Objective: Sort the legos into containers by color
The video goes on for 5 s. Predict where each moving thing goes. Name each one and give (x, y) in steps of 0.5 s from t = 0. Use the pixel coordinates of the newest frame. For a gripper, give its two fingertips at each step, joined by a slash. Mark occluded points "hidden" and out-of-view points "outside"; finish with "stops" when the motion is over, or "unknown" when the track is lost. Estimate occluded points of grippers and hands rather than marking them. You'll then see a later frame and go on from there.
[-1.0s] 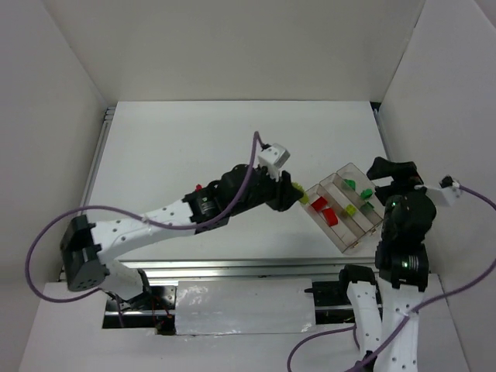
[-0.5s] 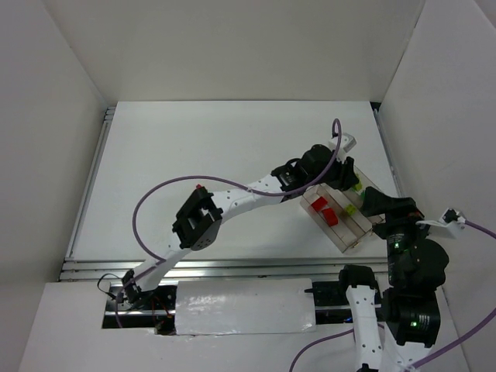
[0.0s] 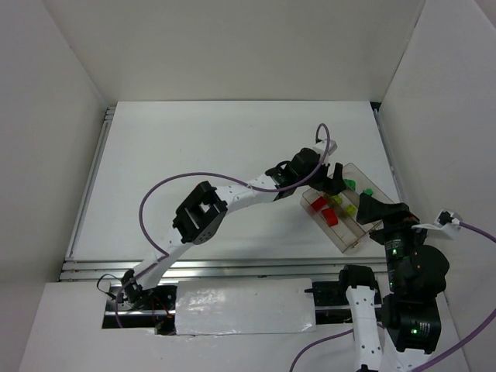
red rounded lego piece: hidden (198, 194) (198, 194) hidden (255, 199) (258, 202) (258, 204) (263, 217) (266, 230) (261, 233) (240, 216)
green lego brick: hidden (204, 197) (204, 197) hidden (258, 207) hidden hidden (274, 231) (273, 236) (272, 239) (302, 202)
robot's left gripper: (326, 177)/(345, 186) (216, 149)/(242, 144) (186, 197)/(210, 194) (196, 197)/(209, 196) (245, 203)/(257, 211) (254, 206)/(264, 217) (249, 202)/(267, 221) (244, 204)/(260, 226) (253, 225)/(261, 251) (263, 234)/(265, 246) (231, 210)/(236, 221)
robot's right gripper: (365, 190)/(385, 206) (338, 191)/(359, 203) (330, 191)/(350, 200) (320, 192)/(338, 200) (272, 204)/(287, 210) (255, 206)/(269, 210) (252, 208)/(257, 208) (273, 216)/(277, 208) (267, 241)/(266, 231) (267, 243)/(265, 233) (287, 198)/(293, 196)

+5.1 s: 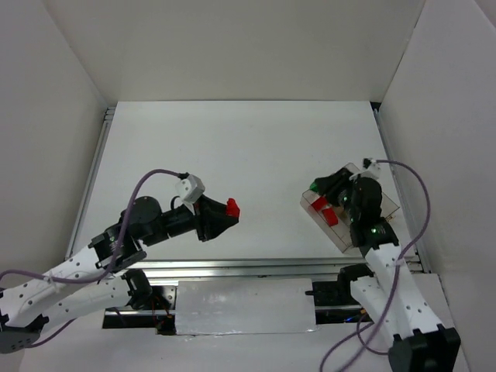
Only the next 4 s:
red rounded lego piece: (233, 209) (248, 226) (264, 222) (306, 202) (335, 203) (328, 215) stops
green lego brick: (316, 186) (362, 192) (357, 187) stops
robot's left gripper: (233, 209)/(239, 219) (247, 228)/(252, 236) (255, 228)/(261, 236) (307, 201)/(313, 208) (328, 202)/(338, 210) (317, 195)/(333, 209) (185, 145)/(217, 140) (84, 195)/(118, 180) (80, 212)/(111, 198)
robot's right gripper: (318, 179)/(325, 183) (376, 171)/(380, 181) (367, 166)/(377, 190) (372, 154)/(384, 175) (357, 179)/(373, 197) (350, 182)/(368, 197) (354, 194)/(382, 199) (372, 234)/(400, 232) (372, 237)/(401, 237)

